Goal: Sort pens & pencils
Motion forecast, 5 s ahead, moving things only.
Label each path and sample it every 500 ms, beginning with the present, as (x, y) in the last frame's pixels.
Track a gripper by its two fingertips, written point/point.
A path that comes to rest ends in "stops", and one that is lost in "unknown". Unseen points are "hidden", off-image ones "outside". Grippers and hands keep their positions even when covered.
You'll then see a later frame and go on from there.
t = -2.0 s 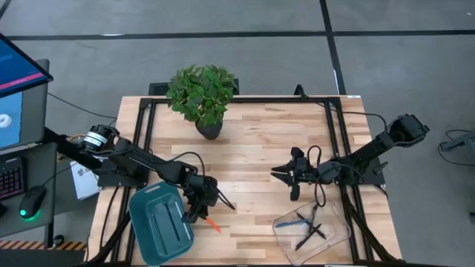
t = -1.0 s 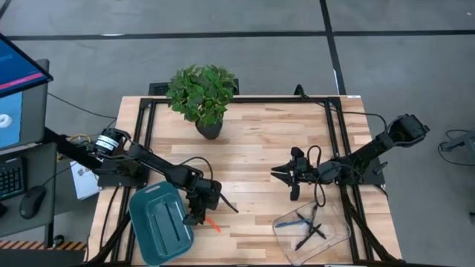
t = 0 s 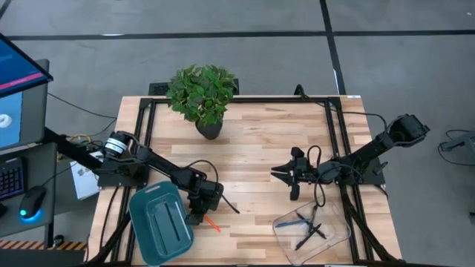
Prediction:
orange pencil: (206, 218) (211, 213) (216, 206) (222, 199) (228, 195) (230, 193) stops
robot's left gripper: (201, 222)/(201, 222) (210, 215)/(210, 215) (217, 206)/(217, 206) (221, 197)/(221, 197) (228, 193)/(228, 193) (225, 196)/(225, 196) (227, 193)/(227, 193) (231, 188)/(229, 191) (235, 192)/(231, 195) (234, 196)/(232, 197) (239, 197)/(235, 200)

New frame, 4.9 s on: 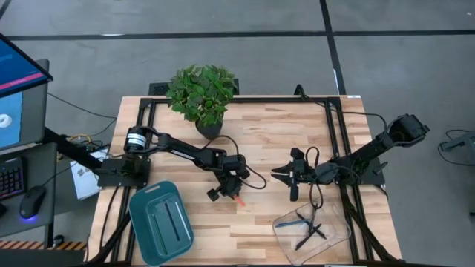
robot's left gripper: (238, 196)/(234, 199) (241, 198)/(237, 201) (244, 202)/(240, 206) (243, 202)/(240, 205) (243, 201)/(239, 205) (245, 202)/(242, 206) (244, 203)/(240, 207) (243, 204)/(242, 206) (244, 204)/(244, 205) stops
robot's right gripper: (271, 175)/(272, 170) (272, 176)/(272, 172) (272, 180)/(273, 175) (272, 179)/(273, 175) (272, 179)/(273, 175) (273, 180)/(273, 175) (274, 184)/(274, 179) stops

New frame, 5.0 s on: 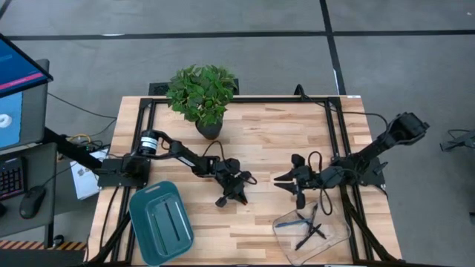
orange pencil: (233, 191) (233, 184) (234, 176) (218, 185) (198, 199) (181, 211) (173, 214) (165, 216) (158, 219) (160, 223) (161, 226)
robot's left gripper: (246, 202)/(245, 203) (244, 195)/(244, 196) (246, 186)/(245, 186) (226, 209)/(225, 209) (207, 228)/(207, 228) (192, 221)/(191, 222) (173, 224)/(173, 224) (169, 230)/(168, 230) (170, 230)/(169, 231) (173, 229)/(171, 230) (173, 224)/(171, 226)
robot's right gripper: (274, 184)/(274, 179) (279, 186)/(279, 181) (280, 186)/(279, 181) (281, 190)/(280, 185) (282, 192)/(281, 187) (284, 195)/(283, 190) (285, 195)/(283, 190) (283, 188)/(282, 183) stops

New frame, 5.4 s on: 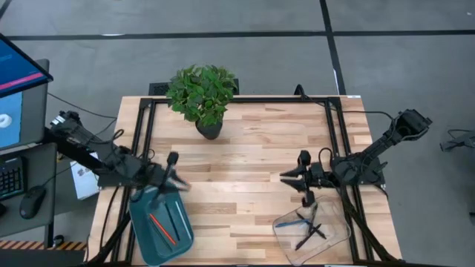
orange pencil: (163, 229) (163, 229) (163, 229) (163, 229) (163, 229) (163, 229) (163, 229) (163, 229) (166, 228) (171, 226) (175, 224)
robot's left gripper: (189, 190)/(188, 193) (205, 147)/(205, 150) (203, 154)/(202, 156) (198, 175)/(197, 177) (194, 178)/(193, 180) (176, 179)/(174, 181) (177, 184)/(175, 187) (179, 198)/(177, 200) (182, 194)/(181, 196) (186, 178)/(186, 180) (191, 165)/(191, 168)
robot's right gripper: (281, 181)/(280, 176) (274, 153)/(274, 149) (282, 153)/(282, 148) (293, 179)/(291, 173) (300, 182)/(298, 177) (300, 183)/(298, 178) (298, 181)/(296, 176) (296, 183)/(294, 179) (295, 185)/(293, 180) (294, 181)/(292, 176) (293, 178)/(292, 173)

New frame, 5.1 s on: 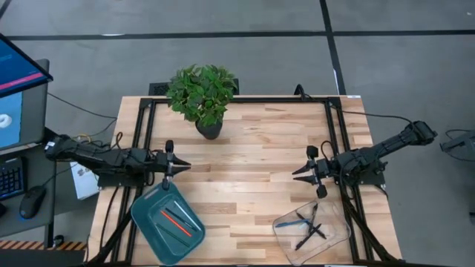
robot's left gripper: (191, 165)/(191, 167) (192, 163)/(192, 165) (191, 156)/(191, 158) (189, 159)/(189, 161) (190, 160)/(189, 162) (190, 161)/(189, 163) (190, 160)/(189, 162) stops
robot's right gripper: (293, 178)/(292, 173) (291, 167)/(292, 162) (292, 158)/(293, 153) (292, 160)/(293, 156) (292, 162)/(293, 157) (294, 182)/(293, 177) (295, 183)/(294, 179) (295, 181)/(294, 176) (299, 174)/(298, 169) (297, 168)/(296, 164) (297, 174)/(296, 169)

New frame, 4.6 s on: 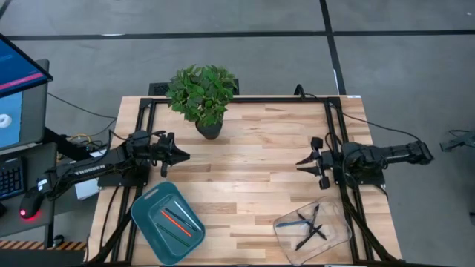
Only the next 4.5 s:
robot's left gripper: (190, 156)/(190, 158) (190, 157)/(190, 158) (191, 154)/(190, 156) (191, 150)/(191, 152) (189, 143)/(189, 145) stops

